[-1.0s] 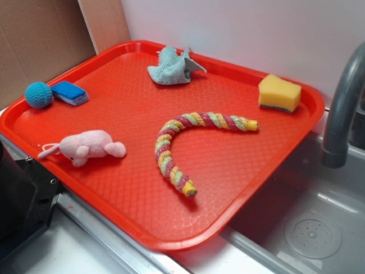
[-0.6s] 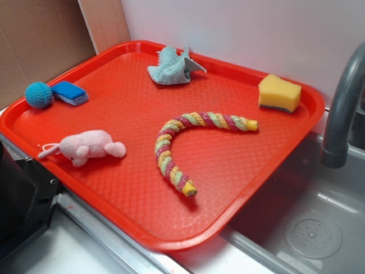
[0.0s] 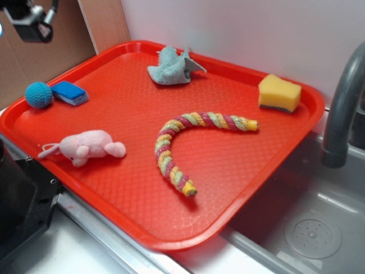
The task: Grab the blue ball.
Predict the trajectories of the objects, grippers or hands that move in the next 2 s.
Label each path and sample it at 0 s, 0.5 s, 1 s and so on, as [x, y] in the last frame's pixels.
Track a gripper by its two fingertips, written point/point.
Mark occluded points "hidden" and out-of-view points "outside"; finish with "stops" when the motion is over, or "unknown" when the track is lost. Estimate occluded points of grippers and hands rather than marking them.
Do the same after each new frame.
blue crocheted ball: [39, 95] [39, 95] [39, 95] [38, 90] [42, 59]
robot's right gripper: [4, 43]/[45, 46] [12, 78]/[53, 69] [24, 100]/[61, 91] [28, 100]/[51, 94] [33, 75]/[49, 73]

